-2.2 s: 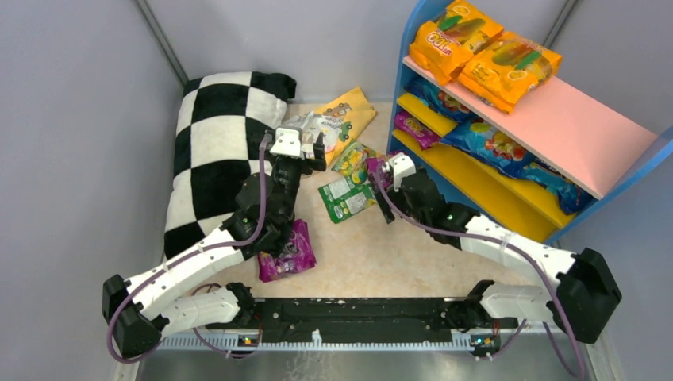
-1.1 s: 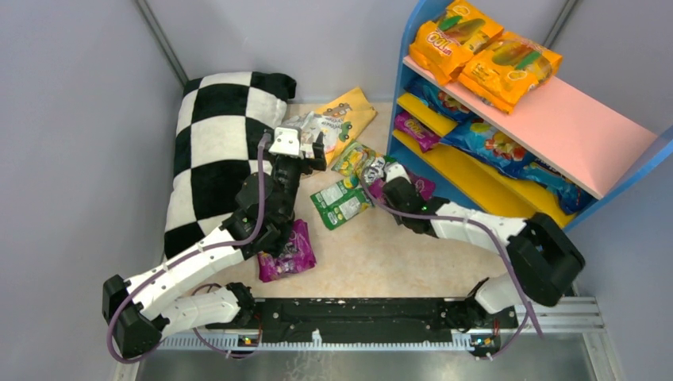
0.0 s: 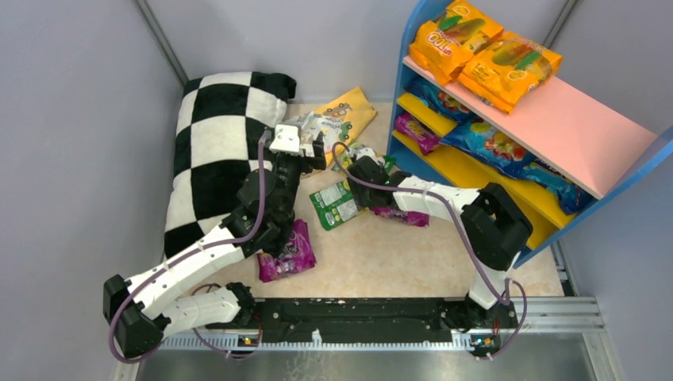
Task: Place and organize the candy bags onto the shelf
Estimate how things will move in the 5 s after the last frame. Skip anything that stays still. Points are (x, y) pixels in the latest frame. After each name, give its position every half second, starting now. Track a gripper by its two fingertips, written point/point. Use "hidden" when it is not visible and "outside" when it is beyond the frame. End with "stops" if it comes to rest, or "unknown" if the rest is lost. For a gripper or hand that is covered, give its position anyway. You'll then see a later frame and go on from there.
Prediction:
purple candy bag: (400, 208) (411, 212) (415, 211) (417, 211) (419, 211) (422, 209) (421, 207) (417, 203) (413, 197) (434, 174) (451, 167)
robot's right gripper: (362, 202)/(378, 195) (387, 218)/(406, 211) (392, 218)/(418, 204) (390, 220)/(409, 205) (403, 220)/(419, 205) (407, 217)/(414, 210) (408, 212)/(414, 207) (407, 208)/(413, 204) (404, 202)/(410, 198) (423, 176)/(428, 172) (442, 163)/(446, 159)

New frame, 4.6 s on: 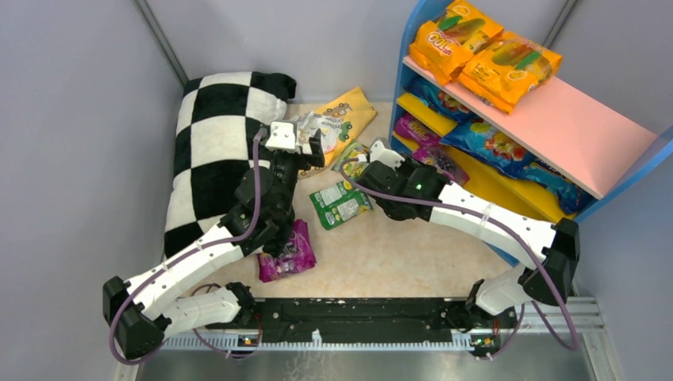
purple candy bag: (440, 167) (455, 167) (473, 176) (458, 167) stops
robot's right gripper: (430, 171)/(434, 167) (446, 167)/(449, 162) (473, 183)/(476, 179) (459, 162)/(462, 159) (450, 159)/(453, 155) (430, 180)/(447, 160) (441, 178)/(452, 166) (457, 167)/(462, 163) (458, 166)/(464, 161) (391, 186)/(416, 172) (310, 242)/(329, 237)

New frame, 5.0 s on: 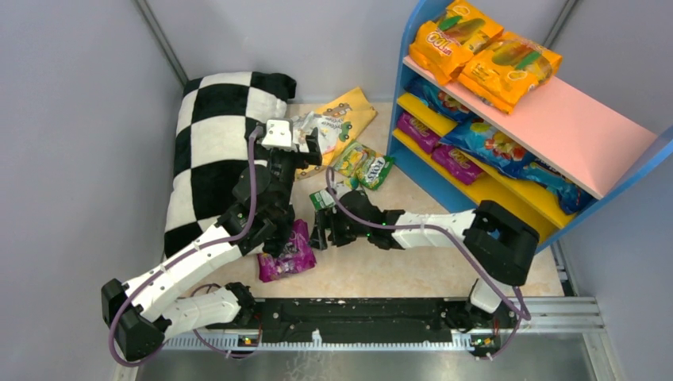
purple candy bag: (286, 252) (288, 252) (329, 253) (367, 247) (382, 242) (384, 239) hidden hidden (426, 221) (467, 209) (494, 211)
robot's right gripper: (308, 244)/(327, 238) (307, 253)/(308, 252) (349, 249)/(349, 249) (390, 222)/(409, 213) (363, 262)/(378, 238) (369, 260)/(378, 241) (374, 247)/(375, 245) (385, 237)/(385, 237) (427, 218)/(427, 218) (480, 198)/(480, 198) (509, 195)/(509, 195)

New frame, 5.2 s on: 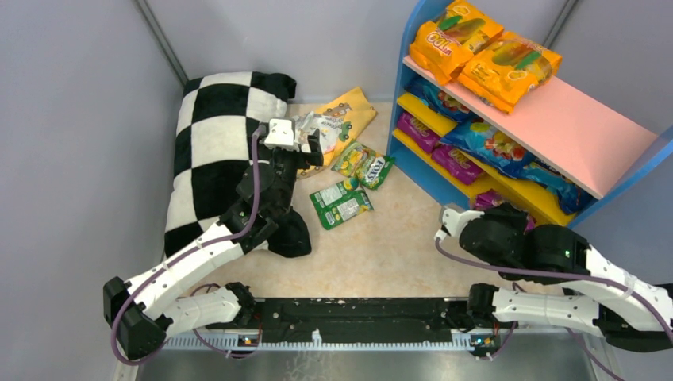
purple candy bag: (503, 214) (494, 218) (480, 211) (479, 208) (479, 203) (488, 198) (496, 206) (497, 204) (501, 201) stops
robot's left gripper: (280, 126)/(317, 130) (280, 126)/(317, 129) (322, 134)/(352, 138) (422, 242)/(433, 239) (471, 231)/(475, 228) (482, 221)/(487, 217) (482, 221)/(487, 215) (461, 235)/(470, 227) (425, 225)/(439, 221) (356, 128)/(378, 131) (324, 131)/(352, 137)
robot's right gripper: (506, 202)/(506, 202) (505, 207)/(505, 206) (487, 196)/(487, 196) (484, 193)/(484, 193) (484, 192)/(484, 191) (491, 200)/(491, 200) (489, 216)/(489, 215) (485, 213)/(485, 212) (490, 204)/(490, 204) (495, 196)/(495, 196) (497, 195)/(497, 195)

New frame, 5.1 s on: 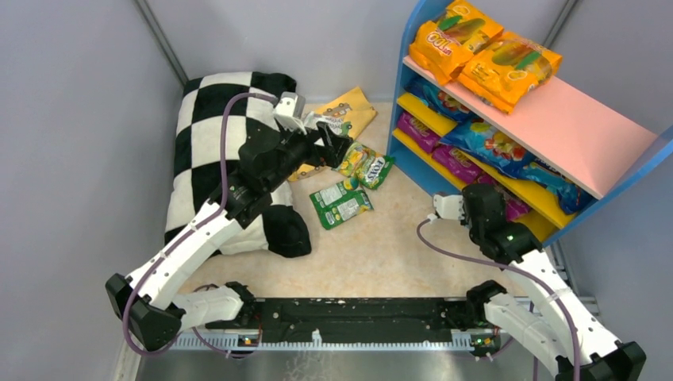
green candy bag: (341, 203) (341, 203) (341, 203) (341, 203) (341, 203) (341, 203) (341, 203) (341, 203) (347, 206) (366, 213) (370, 213)
robot's left gripper: (323, 132)/(351, 138) (323, 135)/(351, 141) (323, 136)/(351, 142) (323, 136)/(351, 142) (311, 131)/(340, 134) (297, 128)/(328, 129) (295, 128)/(325, 127) (297, 129)/(325, 127) (300, 130)/(327, 128) (300, 130)/(327, 128) (272, 129)/(301, 120)
robot's right gripper: (497, 194)/(497, 194) (498, 203)/(499, 193) (507, 215)/(513, 198) (505, 217)/(514, 200) (434, 213)/(456, 181) (362, 209)/(385, 189) (344, 196)/(369, 188) (353, 191)/(369, 187) (357, 194)/(359, 193) (384, 201)/(387, 199) (353, 218)/(378, 201)

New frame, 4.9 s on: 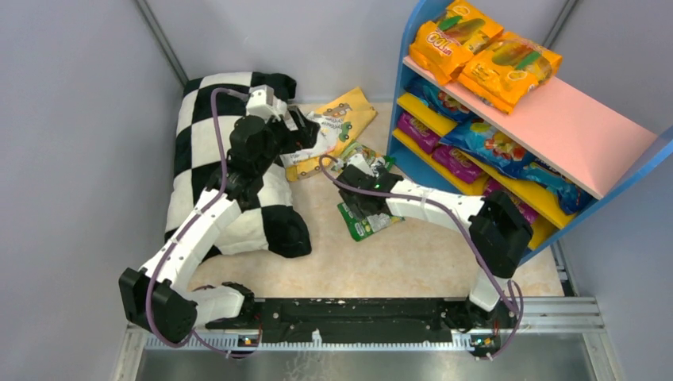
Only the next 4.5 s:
green candy bag: (370, 214) (369, 211) (374, 206) (386, 201) (392, 197) (381, 199) (378, 209) (378, 208) (384, 206) (375, 206)
robot's left gripper: (289, 129)/(317, 124) (252, 134)/(280, 120) (251, 135)/(280, 121) (252, 135)/(281, 121) stops
robot's right gripper: (365, 210)/(389, 195) (343, 232)/(362, 214) (359, 226)/(369, 211) (372, 213)/(378, 202) (386, 211)/(387, 211) (393, 190)/(394, 190) (377, 220)/(377, 220) (372, 215)/(384, 209) (378, 202)/(394, 194) (371, 201)/(385, 195)

